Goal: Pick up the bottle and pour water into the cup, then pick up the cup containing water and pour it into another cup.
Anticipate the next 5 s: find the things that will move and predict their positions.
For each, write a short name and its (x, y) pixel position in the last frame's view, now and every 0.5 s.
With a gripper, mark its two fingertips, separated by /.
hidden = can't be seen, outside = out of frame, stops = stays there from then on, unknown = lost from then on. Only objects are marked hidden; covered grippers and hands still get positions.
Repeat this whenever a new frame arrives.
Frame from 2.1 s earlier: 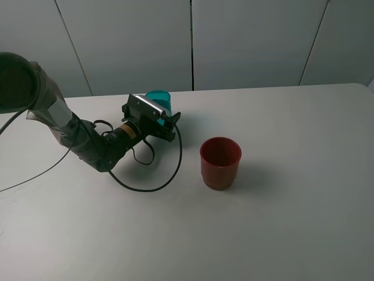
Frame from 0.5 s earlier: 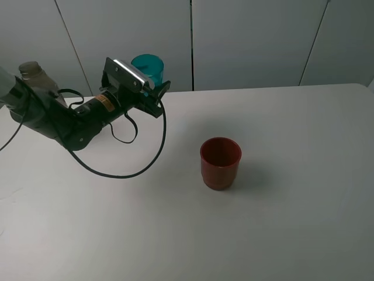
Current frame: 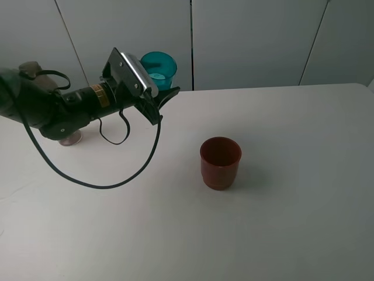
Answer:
teal translucent cup: (157, 73) (177, 89) (184, 100) (191, 110) (198, 118) (199, 122) (197, 119) (196, 116) stops
black robot gripper: (179, 88)/(148, 70) (198, 108)/(170, 82) (200, 119)/(176, 89) (203, 130)/(183, 96) (207, 139)/(199, 104) (206, 142)/(199, 106) (204, 138)/(199, 102) (201, 135)/(198, 99) (200, 133)/(199, 98) (199, 131)/(201, 97) (197, 131)/(202, 97)

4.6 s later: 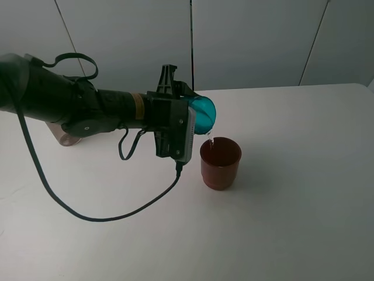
teal translucent cup: (196, 114) (196, 115) (196, 115) (199, 116) (202, 116) (204, 116) (205, 117) (206, 118) (208, 118) (211, 115) (215, 110)
black robot gripper: (198, 131)/(202, 97) (197, 131)/(203, 97) (196, 131)/(204, 97) (196, 130)/(208, 97) (197, 129)/(212, 97) (198, 128)/(215, 97) (198, 127)/(217, 98) (198, 126)/(220, 98) (199, 125)/(223, 98) (202, 119)/(228, 94) (208, 115)/(229, 87)

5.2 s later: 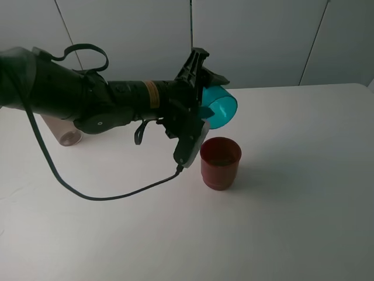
teal translucent cup: (216, 106) (202, 68) (184, 59) (162, 73) (158, 85) (162, 101) stops
black robot gripper: (212, 113)/(229, 82) (209, 85)/(197, 58) (197, 76)/(171, 57) (179, 81)/(151, 73) (174, 89)/(147, 85) (177, 103)/(151, 99) (181, 105)/(151, 99) (177, 105)/(145, 98) (164, 95)/(129, 88) (135, 64)/(112, 49) outside

